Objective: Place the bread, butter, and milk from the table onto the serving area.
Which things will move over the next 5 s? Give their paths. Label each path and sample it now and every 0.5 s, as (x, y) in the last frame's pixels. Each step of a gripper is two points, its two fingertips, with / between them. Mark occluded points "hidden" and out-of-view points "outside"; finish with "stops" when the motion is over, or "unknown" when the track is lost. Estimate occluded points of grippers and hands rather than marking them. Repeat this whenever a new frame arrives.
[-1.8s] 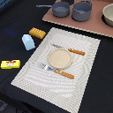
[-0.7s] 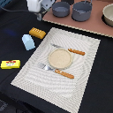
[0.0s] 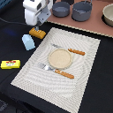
toy bread loaf: (37, 33) (37, 33) (38, 33) (38, 32) (41, 27) (47, 20) (55, 16) (60, 28) (62, 47) (62, 52) (61, 55)
gripper: (38, 28)/(45, 20) (37, 34)/(44, 26) (37, 37)/(43, 29) (38, 35)/(42, 31) (41, 29)/(45, 24) (48, 21)/(52, 16) (56, 16)/(61, 11) (61, 28)/(66, 22) (62, 47)/(68, 42) (63, 57)/(68, 51) (62, 58)/(67, 52)

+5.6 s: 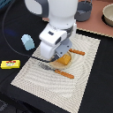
gripper: (55, 58)/(65, 48) (47, 55)/(63, 50) (38, 59)/(56, 56) (32, 62)/(48, 55) (29, 59)/(41, 47) (23, 61)/(31, 47) (16, 64)/(23, 49) (15, 62)/(20, 48) (14, 64)/(16, 50) (12, 68)/(15, 54) (11, 70)/(13, 56)

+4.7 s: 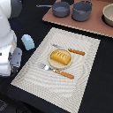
yellow butter box: (10, 64) (11, 64) (11, 64) (11, 64) (16, 59) (24, 60) (33, 65) (40, 72) (48, 80) (50, 82) (52, 83)
gripper: (12, 69)/(14, 55) (11, 70)/(13, 56) (11, 68)/(12, 61) (11, 67)/(12, 61) (14, 60)/(17, 54) (21, 62)/(25, 56) (31, 67)/(34, 61) (39, 76)/(42, 69) (47, 82)/(49, 76) (51, 86)/(54, 79) (52, 88)/(58, 75)

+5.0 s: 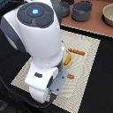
gripper: (52, 88)/(58, 75) (46, 80)/(54, 64) (42, 64)/(49, 49) (36, 46)/(42, 33) (33, 31)/(38, 20) (32, 31)/(31, 19) (33, 33)/(29, 22) (33, 37)/(28, 26) (32, 41)/(28, 30) (32, 44)/(28, 34) (32, 44)/(28, 37)

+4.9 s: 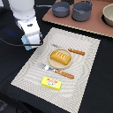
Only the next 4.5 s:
light blue milk carton: (28, 42) (28, 42) (38, 32) (50, 28) (60, 29) (68, 31) (70, 35) (70, 37) (70, 37) (70, 38)
gripper: (32, 45)/(27, 36) (32, 43)/(28, 37) (42, 33)/(37, 28) (55, 27)/(49, 23) (65, 28)/(58, 24) (73, 31)/(67, 26) (76, 35)/(70, 30) (73, 37)/(68, 33) (76, 35)/(67, 28) (77, 23)/(67, 16)

